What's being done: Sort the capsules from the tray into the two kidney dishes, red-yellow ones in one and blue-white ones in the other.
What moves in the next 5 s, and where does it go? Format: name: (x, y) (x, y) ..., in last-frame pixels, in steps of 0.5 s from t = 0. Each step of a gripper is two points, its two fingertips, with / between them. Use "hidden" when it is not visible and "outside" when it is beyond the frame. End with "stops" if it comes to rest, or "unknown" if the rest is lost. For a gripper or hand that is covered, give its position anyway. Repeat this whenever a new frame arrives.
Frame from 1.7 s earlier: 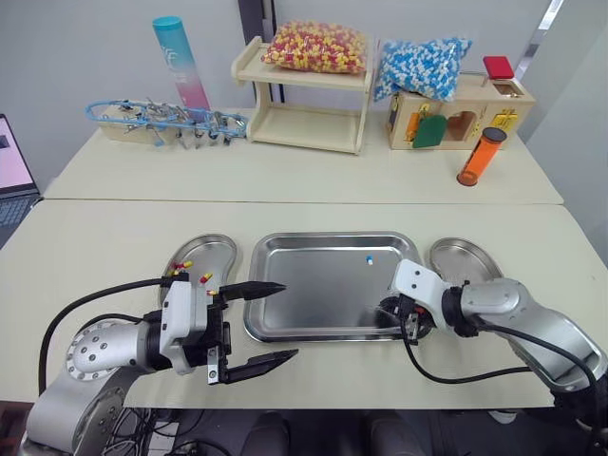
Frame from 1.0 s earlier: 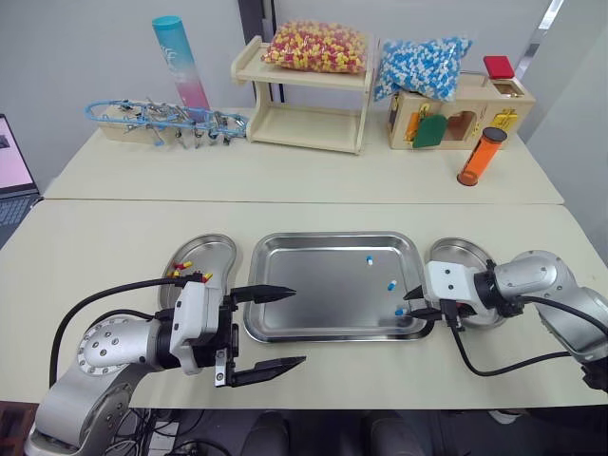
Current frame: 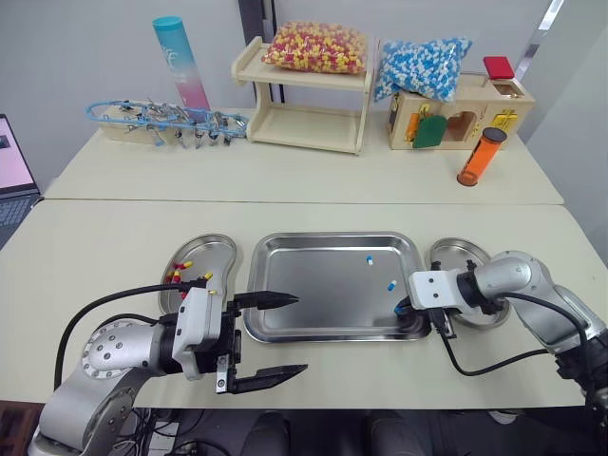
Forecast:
blue-white capsule: (400, 309) (446, 298) (491, 287) stops
left gripper: (300, 299)/(309, 366) (302, 297)/(311, 361) (304, 294)/(313, 357) (197, 284)/(224, 324) (64, 270)/(111, 283) (47, 315)/(93, 329) (61, 316)/(105, 332) (180, 293)/(206, 332) (249, 290)/(269, 339) (291, 294)/(309, 347) (297, 298)/(315, 351)
right gripper: (397, 306)/(397, 312) (437, 285)/(431, 299) (478, 265)/(465, 287) (514, 262)/(498, 296) (555, 266)/(539, 307) (577, 283)/(562, 325) (573, 284)/(560, 325) (527, 252)/(516, 297) (452, 258)/(450, 294) (388, 273)/(393, 298) (388, 278)/(390, 293)

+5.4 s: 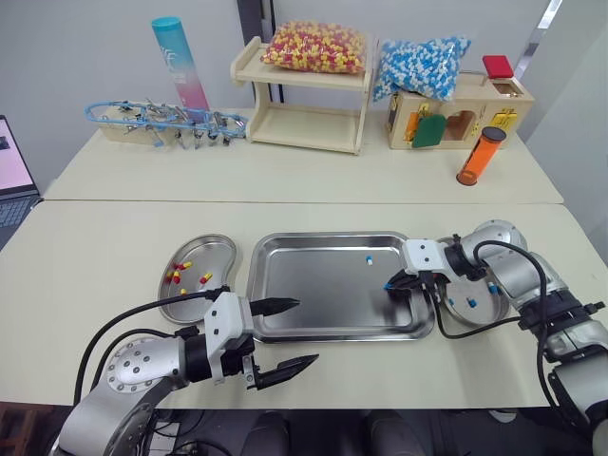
blue-white capsule: (389, 286) (421, 287) (453, 288) stops
left gripper: (301, 302)/(320, 354) (316, 294)/(335, 350) (331, 287)/(350, 347) (258, 279)/(283, 323) (97, 299)/(138, 317) (61, 312)/(106, 325) (123, 308)/(163, 333) (203, 301)/(235, 339) (254, 297)/(282, 343) (263, 299)/(291, 344) (272, 301)/(300, 345)
right gripper: (388, 282)/(387, 289) (424, 276)/(422, 286) (461, 270)/(458, 284) (492, 259)/(483, 300) (551, 278)/(535, 317) (561, 282)/(544, 319) (535, 274)/(517, 311) (502, 263)/(484, 301) (467, 256)/(450, 291) (428, 256)/(415, 279) (389, 256)/(380, 268)

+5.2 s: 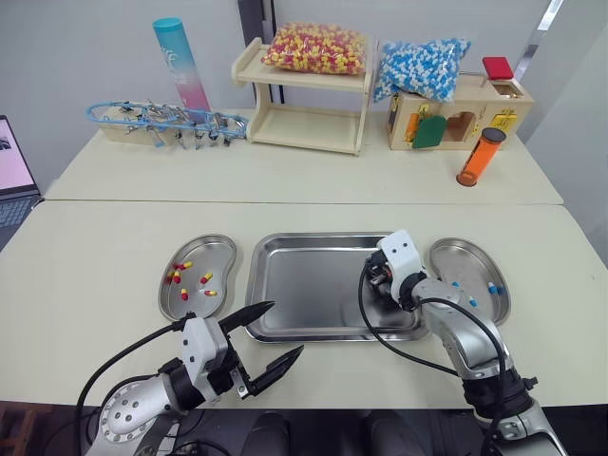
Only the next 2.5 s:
blue-white capsule: hidden (408, 257) (439, 277) (471, 297) stops
left gripper: (275, 302)/(304, 345) (285, 295)/(310, 342) (301, 295)/(322, 347) (308, 294)/(326, 349) (238, 288)/(260, 333) (22, 296)/(69, 313)
right gripper: (373, 256)/(366, 263) (403, 256)/(399, 261) (454, 267)/(437, 275) (504, 278)/(473, 290) (531, 269)/(500, 296) (564, 254)/(552, 295)

